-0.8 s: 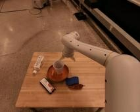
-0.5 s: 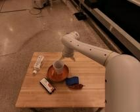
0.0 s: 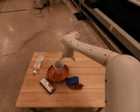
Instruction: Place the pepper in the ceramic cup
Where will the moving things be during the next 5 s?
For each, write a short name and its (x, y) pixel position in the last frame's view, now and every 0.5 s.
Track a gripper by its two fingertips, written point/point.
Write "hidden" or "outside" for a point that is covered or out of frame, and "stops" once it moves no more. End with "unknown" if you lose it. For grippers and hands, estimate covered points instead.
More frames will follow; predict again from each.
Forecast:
dark red pepper: (76, 87) (76, 87) (76, 87) (76, 87) (76, 87) (76, 87) (76, 87) (76, 87) (76, 87) (76, 86) (77, 81)
blue sponge: (72, 81) (72, 81) (72, 81) (72, 81) (72, 81) (72, 81) (72, 81) (72, 81) (72, 81) (72, 80) (74, 76)
robot's right gripper: (72, 60)/(58, 61) (72, 60)/(58, 61) (72, 60)/(58, 61) (72, 60)/(58, 61) (74, 61)/(61, 62) (82, 67)/(69, 71) (85, 71)/(75, 79) (86, 76)/(78, 86) (84, 78)/(77, 89) (82, 80)/(77, 89) (82, 81)/(81, 83)

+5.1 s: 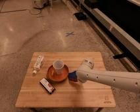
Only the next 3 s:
dark red pepper: (77, 80) (73, 76) (70, 72) (66, 67) (65, 64) (64, 63) (63, 62)
robot's right gripper: (82, 80)/(81, 81) (78, 76)/(78, 77) (75, 72)/(75, 73) (73, 67)/(72, 68) (71, 63)/(71, 64) (71, 61)/(70, 63) (72, 57)/(67, 67)

